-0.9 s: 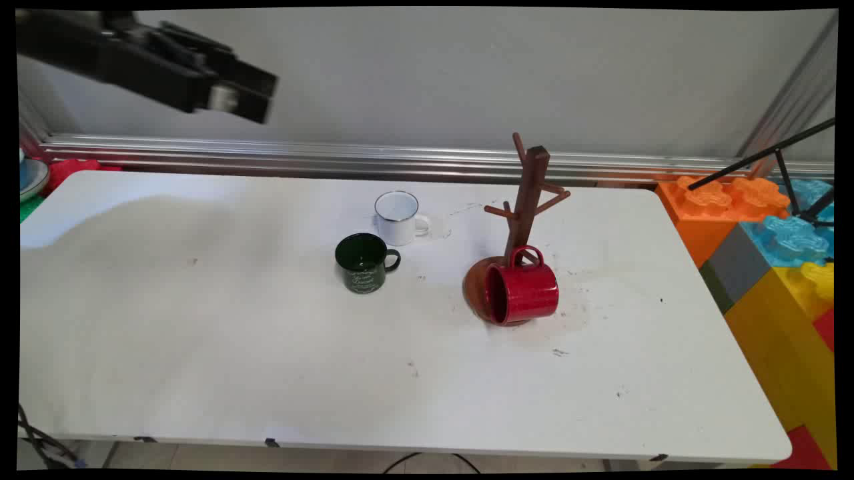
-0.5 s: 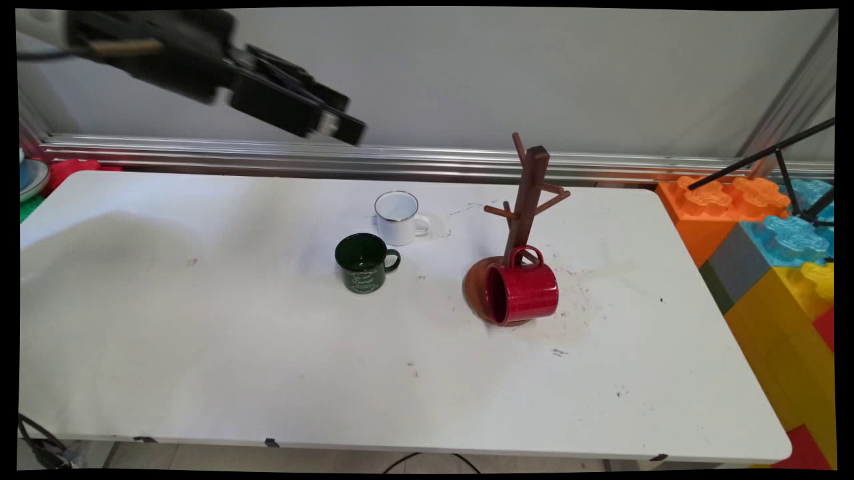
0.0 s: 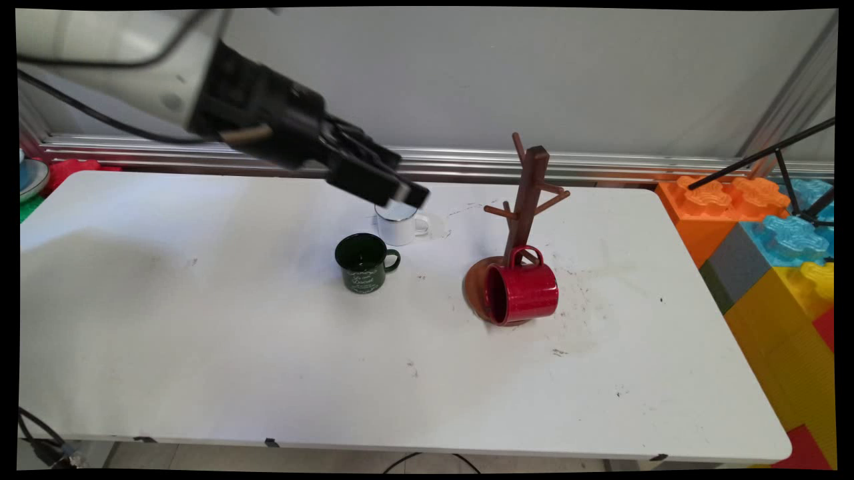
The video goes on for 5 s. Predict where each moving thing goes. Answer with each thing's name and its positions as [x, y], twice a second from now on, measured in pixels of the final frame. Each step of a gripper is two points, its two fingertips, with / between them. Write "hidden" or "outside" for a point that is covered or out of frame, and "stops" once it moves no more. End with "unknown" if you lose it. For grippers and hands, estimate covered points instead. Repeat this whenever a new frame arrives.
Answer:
robot gripper: [424, 197]/[399, 161] [466, 255]/[434, 216] [486, 284]/[452, 246] [499, 301]/[466, 267] [511, 310]/[480, 280] [524, 311]/[495, 284] [536, 310]/[507, 285] [544, 311]/[516, 286] [546, 306]/[528, 290] [546, 301]/[541, 296] [552, 305]/[546, 299]

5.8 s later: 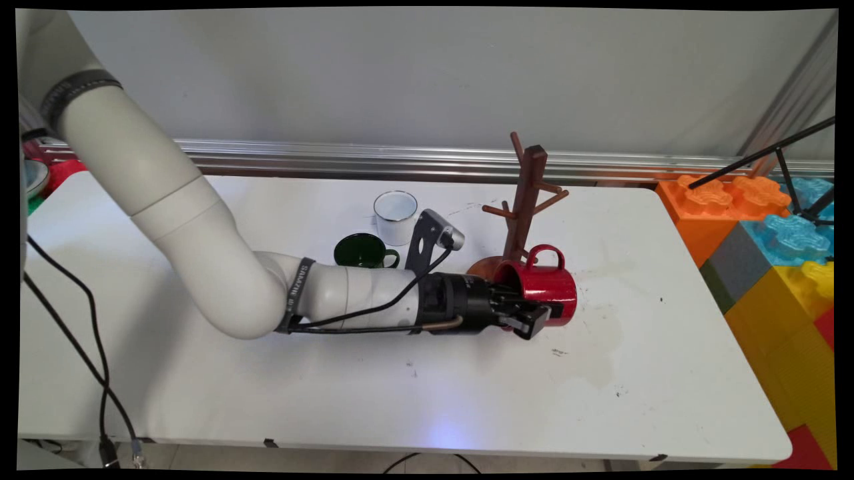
red mug: [538, 291] [530, 286] [521, 279] [502, 265] [479, 241] [470, 250] [418, 263] [368, 270] [331, 279] [334, 297] [346, 307]
robot gripper: [560, 311]/[555, 304] [553, 308]/[547, 300] [543, 304]/[538, 296] [521, 293]/[517, 285] [498, 271]/[494, 263] [481, 286]/[480, 276] [419, 301]/[419, 290] [362, 309]/[364, 298] [323, 317]/[326, 306] [327, 331]/[329, 321] [340, 339]/[341, 329]

